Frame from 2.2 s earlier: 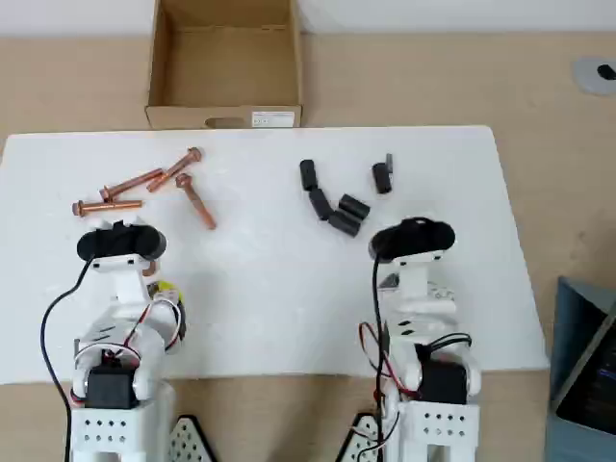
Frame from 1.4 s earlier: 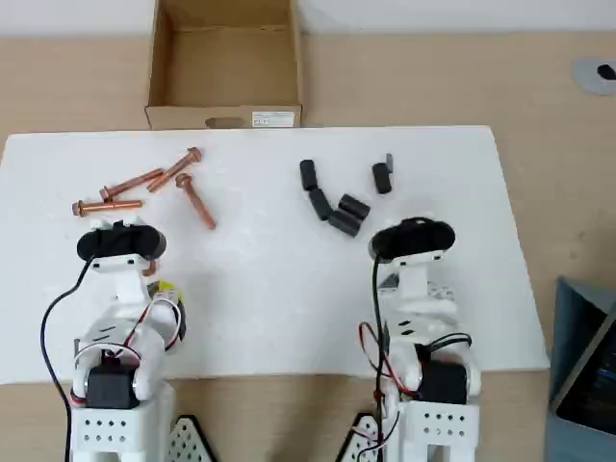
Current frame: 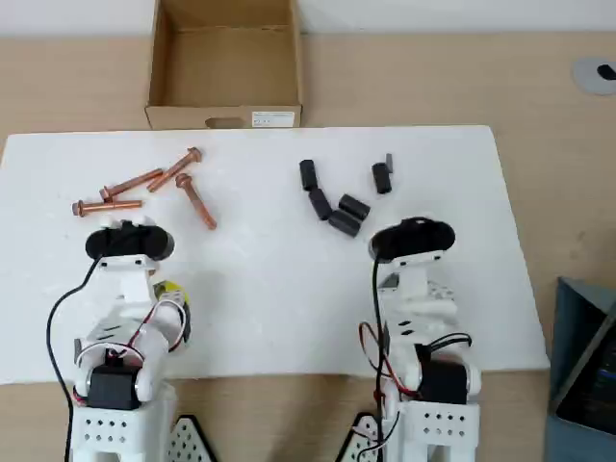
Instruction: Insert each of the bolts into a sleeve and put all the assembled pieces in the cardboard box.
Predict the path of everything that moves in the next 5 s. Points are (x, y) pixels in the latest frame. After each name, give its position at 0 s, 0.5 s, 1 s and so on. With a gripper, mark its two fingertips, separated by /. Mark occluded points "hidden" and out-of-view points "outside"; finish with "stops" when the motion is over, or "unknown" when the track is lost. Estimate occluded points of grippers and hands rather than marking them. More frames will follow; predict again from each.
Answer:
left gripper: (155, 280)/(164, 281) (141, 269)/(149, 269) (131, 242)/(141, 242) (107, 217)/(122, 215) (100, 227)/(124, 224) (101, 244)/(130, 242) (102, 247)/(132, 245) stops
right gripper: (397, 252)/(406, 252) (401, 252)/(412, 252) (405, 249)/(422, 248) (412, 189)/(437, 187) (396, 173)/(425, 169) (378, 178)/(408, 173) (372, 183)/(401, 177) (373, 183)/(401, 177) (376, 183)/(404, 178) (375, 182)/(400, 178) (373, 181)/(395, 177)

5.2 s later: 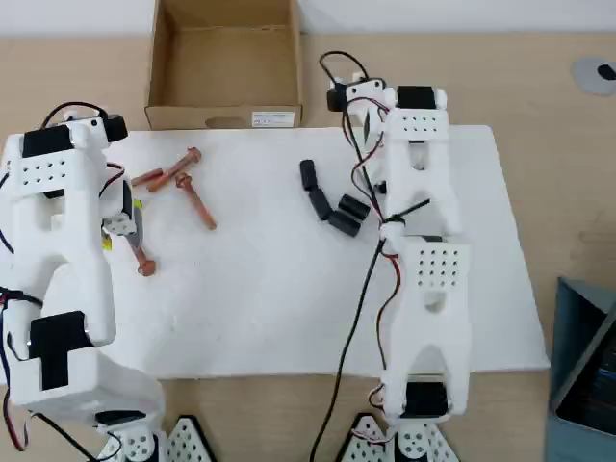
copper bolt: (195, 200) (195, 200) (195, 200) (195, 200) (195, 200) (195, 200) (195, 200) (195, 199) (194, 197) (193, 195) (184, 138)
left gripper: (107, 247)/(137, 246) (107, 247)/(137, 246) (107, 247)/(137, 246) (111, 228)/(137, 227) (122, 207)/(146, 205) (156, 188)/(182, 183) (167, 191)/(192, 185) (173, 191)/(195, 186) (179, 188)/(195, 184) (184, 184)/(195, 181) (176, 117)/(188, 115)
right gripper: (372, 181)/(394, 177) (378, 181)/(398, 177) (377, 170)/(397, 167) (416, 184)/(436, 183) (452, 205)/(473, 206) (458, 238)/(479, 241) (456, 244)/(477, 247) (456, 244)/(477, 247) (456, 244)/(477, 247) (456, 244)/(477, 247) (463, 230)/(485, 233)

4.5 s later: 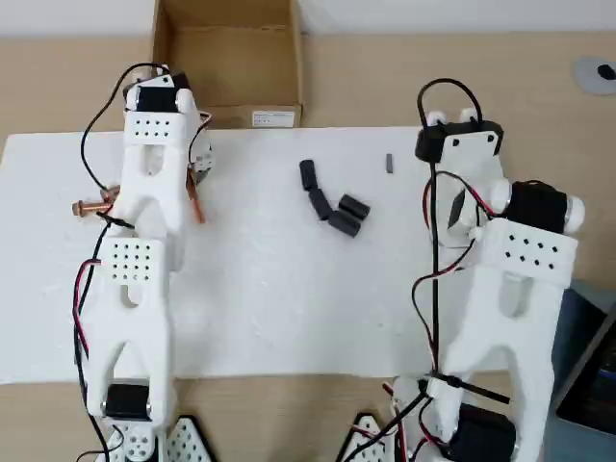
black sleeve: hidden hidden (476, 216) hidden hidden hidden (291, 269) (280, 271) (277, 275) stops
copper bolt: (193, 195) (184, 138) (159, 124) (160, 171) (161, 217) (162, 254) (204, 234) (234, 241) (242, 244) (253, 251) (268, 266)
left gripper: (184, 184)/(195, 181) (176, 117)/(188, 115) (149, 91)/(163, 90) (144, 144)/(159, 139) (140, 197)/(155, 189) (135, 238)/(151, 227) (175, 218)/(193, 208) (205, 223)/(225, 211) (215, 224)/(234, 214) (226, 234)/(248, 226) (241, 257)/(269, 253)
right gripper: (456, 244)/(477, 247) (463, 230)/(485, 233) (466, 220)/(490, 218) (426, 229)/(448, 225) (385, 238)/(407, 232) (342, 254)/(362, 244) (284, 279)/(302, 264) (274, 281)/(291, 264) (270, 285)/(287, 268) stops

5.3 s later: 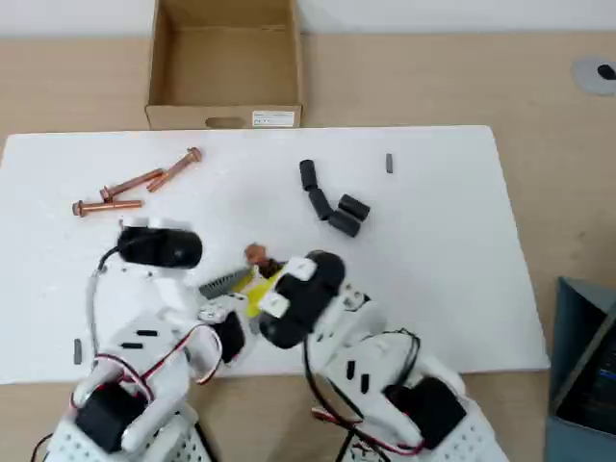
black sleeve: (275, 272) (279, 273) (308, 257) hidden hidden (307, 65) hidden hidden hidden (276, 99) (276, 99)
copper bolt: (277, 275) hidden (314, 264) (356, 237) (339, 160) (309, 70) hidden hidden hidden (279, 101) (279, 101)
left gripper: (249, 270)/(282, 269) (229, 253)/(268, 253) (162, 230)/(169, 227) (135, 257)/(143, 255) (131, 269)/(139, 268) (129, 276)/(138, 275) stops
right gripper: (269, 283)/(286, 267) (271, 283)/(288, 267) (300, 267)/(318, 251) (345, 238)/(365, 228) (328, 161)/(348, 152) (298, 71)/(318, 64) (258, 60)/(274, 50) (252, 76)/(268, 65) (249, 78)/(275, 62) (267, 85)/(294, 71) (295, 93)/(323, 82)

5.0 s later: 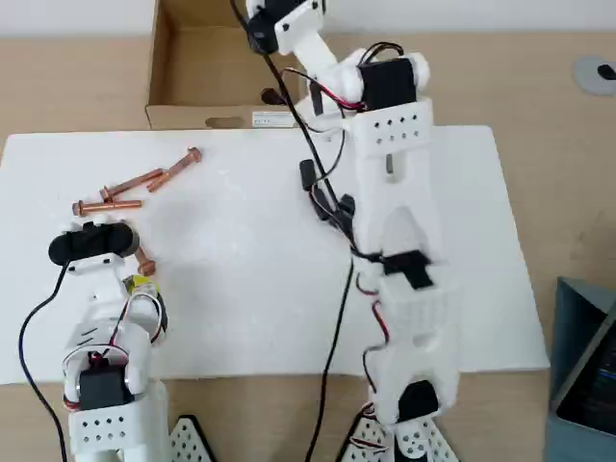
left gripper: (129, 276)/(138, 275) (129, 276)/(138, 275) (129, 276)/(138, 275) (129, 276)/(138, 275) (129, 276)/(138, 275) (129, 276)/(138, 275) (129, 276)/(138, 275) (130, 277)/(142, 276) (122, 266)/(140, 264) (114, 242)/(135, 240) (126, 198)/(148, 206)
right gripper: (295, 93)/(323, 82) (314, 187)/(342, 176) (315, 205)/(342, 193) (310, 206)/(334, 194) (310, 204)/(330, 194) (307, 196)/(326, 187) (316, 172)/(335, 164) (374, 183)/(395, 179) (418, 223)/(440, 222) (431, 255)/(453, 255) (434, 258)/(456, 259)

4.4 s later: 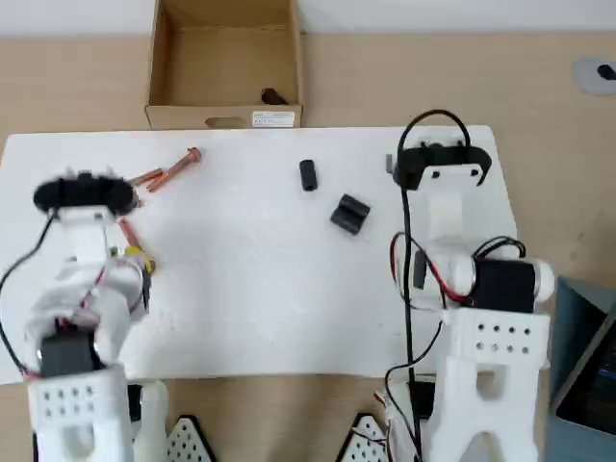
black sleeve: hidden hidden hidden hidden hidden hidden hidden hidden (455, 228) (468, 222) hidden
copper bolt: (175, 169) (175, 169) (175, 169) (175, 169) (175, 169) hidden hidden hidden hidden (103, 75) (110, 187)
left gripper: (112, 250)/(132, 247) (124, 207)/(145, 213) (137, 167)/(158, 180) (157, 152)/(174, 165) (172, 153)/(187, 167) (176, 157)/(187, 168) (177, 151)/(186, 160) (163, 123)/(173, 129) (137, 76)/(150, 78) (103, 62)/(119, 61) (95, 174)/(113, 170)
right gripper: (430, 254)/(452, 254) (433, 257)/(456, 258) (436, 260)/(458, 261) (435, 260)/(457, 261) (435, 260)/(457, 261) (435, 260)/(457, 261) (437, 258)/(459, 259) (440, 249)/(463, 250) (443, 236)/(468, 236) (454, 228)/(481, 228) (451, 250)/(477, 248)

